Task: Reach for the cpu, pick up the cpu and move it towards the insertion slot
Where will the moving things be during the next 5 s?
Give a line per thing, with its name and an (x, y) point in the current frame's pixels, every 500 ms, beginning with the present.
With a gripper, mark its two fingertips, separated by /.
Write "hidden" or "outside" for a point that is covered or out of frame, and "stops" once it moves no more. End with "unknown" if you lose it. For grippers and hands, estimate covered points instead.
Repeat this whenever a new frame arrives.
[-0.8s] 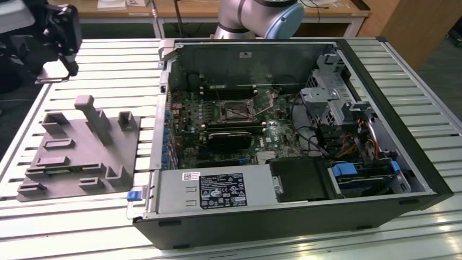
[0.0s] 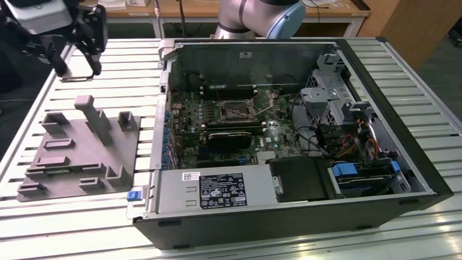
silver CPU chip: (77, 71) (93, 70) (109, 70) (126, 69) (141, 68) (155, 68) (169, 67) (182, 67) (194, 66) (206, 66) (219, 65)
black two-finger gripper: (61, 73)/(97, 71) (77, 72)/(113, 70) (94, 72)/(129, 70) (110, 71)/(144, 69) (125, 70)/(158, 69) (139, 70)/(172, 68) (153, 69)/(185, 68) (166, 69)/(198, 67) (179, 68)/(211, 67) (191, 68)/(222, 66) (204, 68)/(235, 66)

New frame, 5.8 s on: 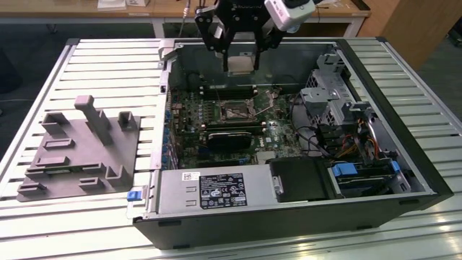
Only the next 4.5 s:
silver CPU chip: (240, 65) (242, 65) (243, 67) (245, 70) (246, 72) (247, 73) (247, 72) (247, 69) (246, 67) (245, 65)
black two-finger gripper: (225, 68)/(256, 66) (228, 68)/(258, 67) (229, 70)/(259, 69) (231, 73)/(260, 72) (232, 74)/(261, 74) (233, 75)/(261, 75) (234, 74)/(261, 73) (234, 71)/(260, 70) (233, 69)/(260, 67) (233, 67)/(259, 66)

